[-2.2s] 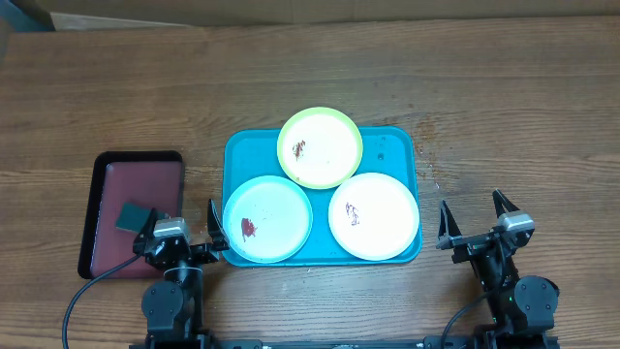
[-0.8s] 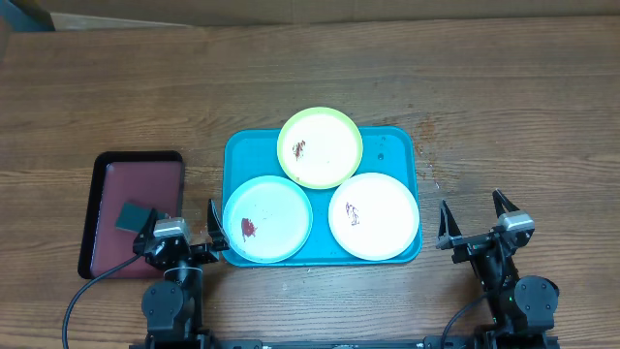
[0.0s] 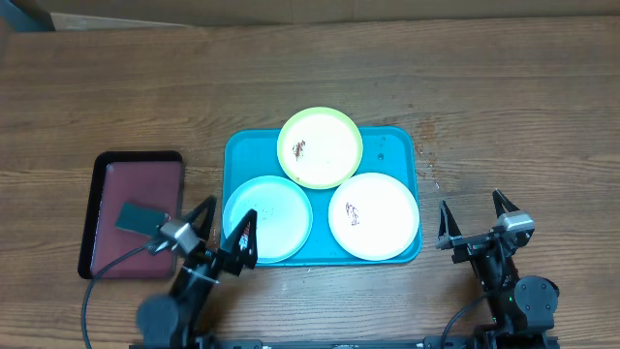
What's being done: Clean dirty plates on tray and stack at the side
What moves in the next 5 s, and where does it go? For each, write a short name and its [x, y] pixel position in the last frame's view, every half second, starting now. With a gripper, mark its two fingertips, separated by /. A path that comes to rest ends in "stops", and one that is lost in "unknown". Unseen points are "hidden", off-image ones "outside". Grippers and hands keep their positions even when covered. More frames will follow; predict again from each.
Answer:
robot's left gripper: [214, 198]/[251, 210] [175, 185]/[230, 195] [137, 156]/[190, 138] [123, 208]/[159, 166] [121, 231]/[151, 192] [124, 236]/[148, 197] [144, 239]/[167, 202] [155, 224]/[158, 220] [155, 235]/[165, 220] [141, 239]/[165, 204] [144, 219]/[146, 216]

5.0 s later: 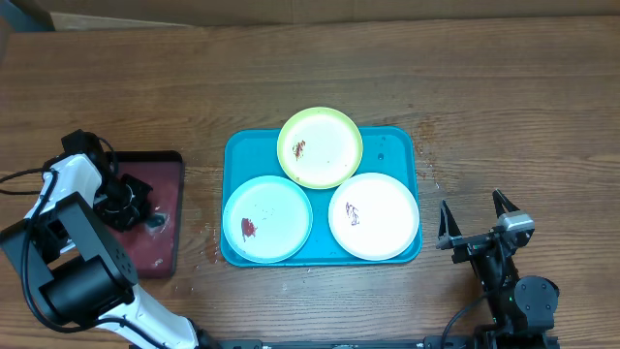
robot's left gripper: [142, 221]/[147, 215] [124, 228]/[145, 198] [118, 234]/[144, 200] [143, 223]/[143, 223] [144, 247]/[169, 210] [158, 230]/[160, 226] [130, 233]/[154, 197] [127, 226]/[145, 201] [128, 214]/[132, 209] [132, 241]/[158, 204] [154, 223]/[155, 222]

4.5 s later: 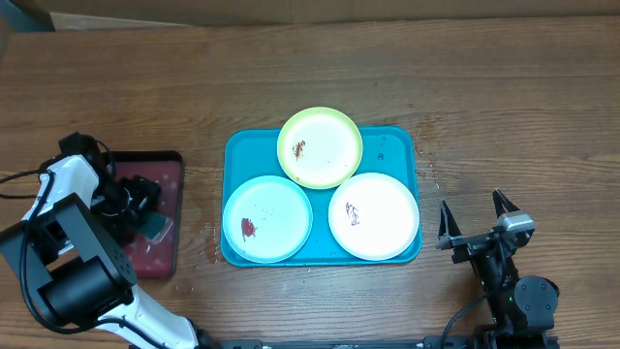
green and pink sponge: [146, 222] [147, 221] [147, 220] [148, 221] [146, 215] [139, 198] [108, 173] [98, 174] [102, 176] [105, 173] [115, 188]
robot's left gripper: [132, 241]/[158, 204] [154, 223]/[155, 222] [131, 238]/[157, 201] [141, 219]/[142, 218] [130, 186]/[130, 186] [124, 181]/[124, 181] [107, 163]/[108, 163] [101, 170]/[101, 170] [103, 166]/[103, 166] [107, 168]/[107, 168] [105, 181]/[105, 181]

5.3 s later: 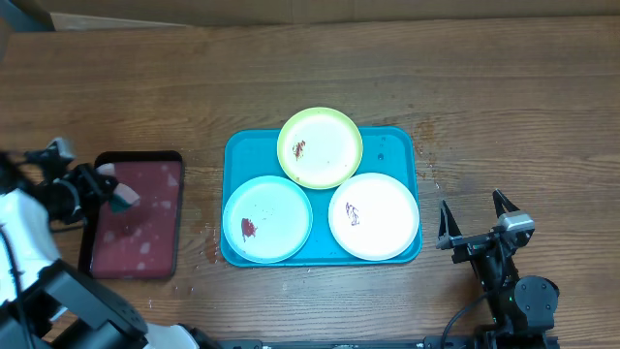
green and pink sponge: [118, 191] [120, 197] [125, 201] [130, 205] [136, 208] [117, 190] [98, 172] [151, 195] [174, 139] [280, 206] [279, 211]
robot's left gripper: [116, 182]/[116, 182] [116, 186]/[116, 186] [91, 147]/[92, 147] [91, 148]/[91, 148] [131, 198]/[131, 197] [112, 173]/[112, 173] [69, 143]/[69, 143] [120, 163]/[121, 162] [183, 134]/[183, 134] [279, 196]/[279, 196] [276, 204]/[277, 204]

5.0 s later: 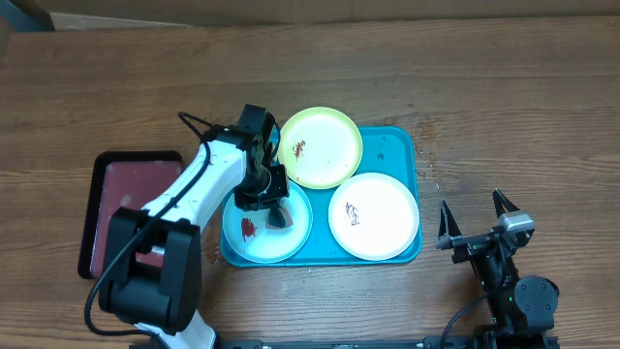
robot's left gripper: [276, 204]/[277, 204] [264, 198]/[307, 190] [209, 143]/[258, 129] [190, 159]/[239, 142] [190, 165]/[239, 148] [189, 168]/[239, 152] [189, 168]/[239, 152] [189, 168]/[239, 152] [189, 168]/[239, 152] [201, 170]/[249, 157] [233, 202]/[271, 190]
robot's right gripper: [442, 201]/[493, 192] [442, 201]/[493, 192] [436, 226]/[479, 188] [443, 207]/[493, 173] [380, 134]/[408, 126] [319, 173]/[345, 169] [305, 193]/[328, 188] [304, 191]/[322, 187] [303, 206]/[319, 201] [308, 206]/[314, 204] [308, 206]/[312, 204]

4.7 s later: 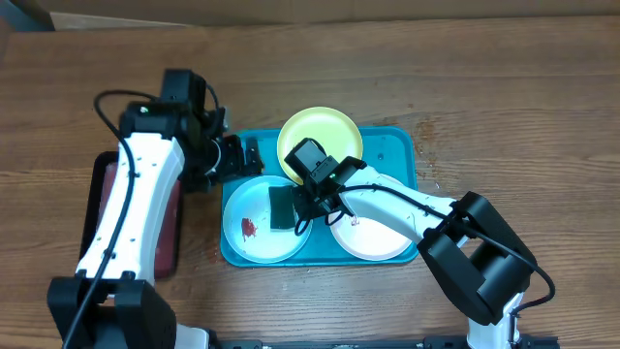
green and pink sponge: [282, 207] [282, 207] [282, 207] [282, 207] [282, 207] [282, 207] [279, 212] [269, 217] [242, 220] [257, 216] [262, 218]
robot's left gripper: [217, 180]/[262, 168] [237, 209]/[273, 197] [261, 210]/[293, 203] [262, 207]/[291, 202] [268, 206]/[290, 202] [266, 208]/[292, 203] [277, 208]/[281, 207] [263, 214]/[263, 214] [224, 224]/[224, 224] [264, 189]/[264, 189] [263, 212]/[263, 212]

